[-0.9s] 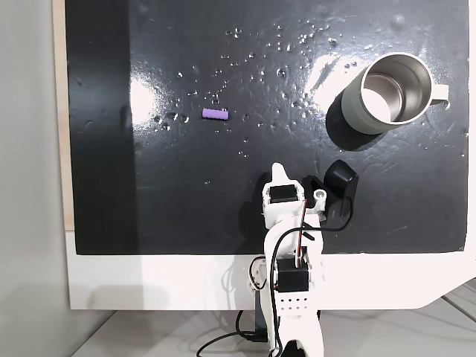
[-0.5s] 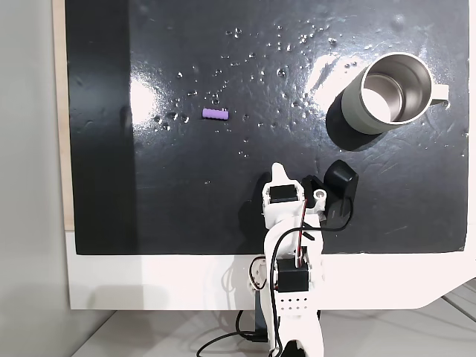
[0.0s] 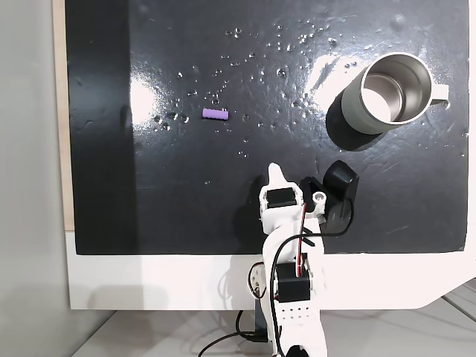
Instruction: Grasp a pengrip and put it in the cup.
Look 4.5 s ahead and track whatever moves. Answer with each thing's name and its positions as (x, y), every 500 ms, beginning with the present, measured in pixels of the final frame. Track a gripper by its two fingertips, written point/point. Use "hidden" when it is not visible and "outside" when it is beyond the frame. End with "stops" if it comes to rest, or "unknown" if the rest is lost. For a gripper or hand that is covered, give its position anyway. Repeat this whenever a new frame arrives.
purple pen grip: (215, 114) (215, 114) hidden hidden hidden hidden hidden hidden hidden (393, 97)
gripper: (278, 165)/(278, 165) (263, 151)/(263, 151) (224, 124)/(225, 121) (208, 127)/(214, 109) (216, 127)/(221, 110) (216, 126)/(220, 111) (218, 124)/(219, 122) (223, 121)/(223, 120) (321, 115)/(321, 114) (398, 96)/(398, 95)

